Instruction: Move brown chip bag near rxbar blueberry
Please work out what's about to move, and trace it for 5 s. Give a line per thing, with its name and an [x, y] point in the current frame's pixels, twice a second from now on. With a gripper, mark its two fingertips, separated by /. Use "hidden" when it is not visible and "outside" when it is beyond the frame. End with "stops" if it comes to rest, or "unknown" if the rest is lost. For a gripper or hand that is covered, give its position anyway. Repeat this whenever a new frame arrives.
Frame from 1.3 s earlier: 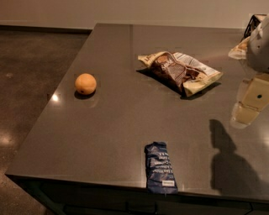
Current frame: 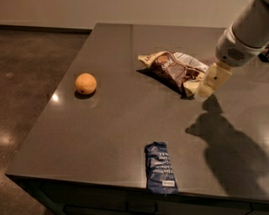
brown chip bag: [181, 72] [181, 72] [181, 72] [180, 72] [177, 72] [175, 73] [173, 79] [177, 86] [179, 99] [179, 110] [178, 116]
robot gripper: [199, 99]/[214, 67] [190, 90]/[206, 62] [184, 88]/[203, 64] [182, 89]/[201, 69] [185, 88]/[198, 74] [189, 88]/[196, 80] [190, 88]/[196, 83] [196, 94]/[201, 87] [200, 106]/[204, 98] [201, 118]/[205, 109] [201, 124]/[205, 115]

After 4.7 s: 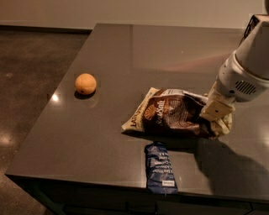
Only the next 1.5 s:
brown chip bag: [179, 114] [178, 117] [178, 120] [177, 121]
robot gripper: [202, 122]/[206, 113] [201, 125]/[205, 117] [202, 135]/[206, 107] [202, 143]/[206, 96]

